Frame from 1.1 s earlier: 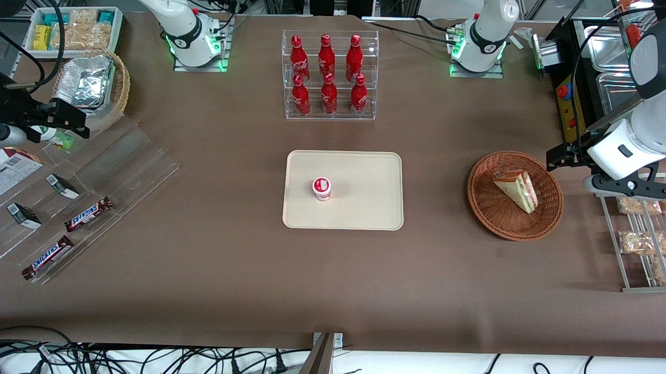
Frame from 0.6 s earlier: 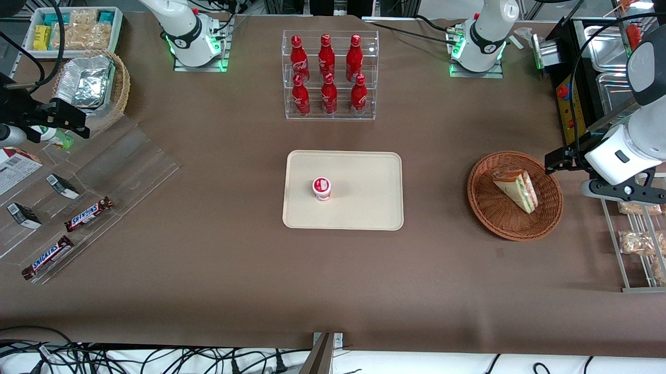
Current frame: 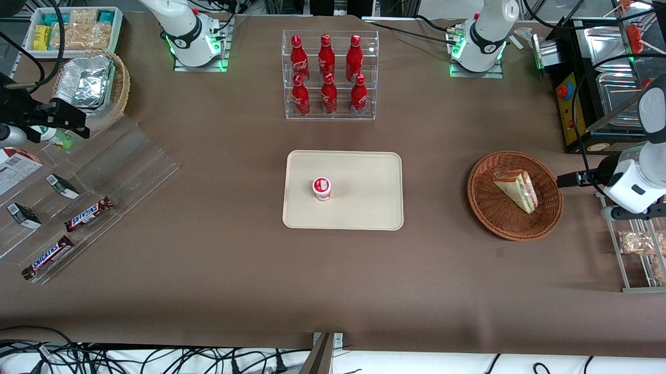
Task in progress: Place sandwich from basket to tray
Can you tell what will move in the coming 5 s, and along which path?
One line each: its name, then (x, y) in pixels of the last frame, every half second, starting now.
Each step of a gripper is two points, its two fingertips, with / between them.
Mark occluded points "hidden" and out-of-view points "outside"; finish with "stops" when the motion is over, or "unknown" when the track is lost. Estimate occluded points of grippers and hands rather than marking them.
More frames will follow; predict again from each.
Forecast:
wrapped triangular sandwich: (517, 190) (517, 190) (517, 190) (517, 190) (517, 190) (517, 190) (520, 192) (525, 191) (502, 189) (464, 187) (401, 180)
gripper: (560, 184)/(596, 180) (542, 204)/(570, 190) (526, 199)/(550, 184) (509, 194)/(531, 178) (511, 191)/(533, 175) (510, 190)/(528, 175) (515, 188)/(524, 181) (524, 185)/(535, 179) (503, 182)/(516, 178) (457, 172)/(471, 171) (392, 162)/(405, 162)

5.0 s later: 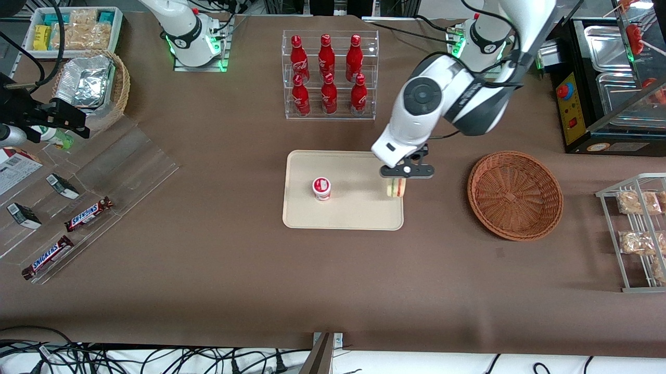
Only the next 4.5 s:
wrapped triangular sandwich: (396, 180) (379, 190) (377, 191) stops
gripper: (389, 162)/(402, 162) (372, 178)/(383, 177) (370, 183)/(381, 182) (367, 184)/(380, 183) (360, 186)/(388, 183) (374, 197)/(403, 192) (404, 208)/(436, 201) (433, 206)/(468, 202) (480, 197)/(518, 197) (519, 198)/(558, 198)

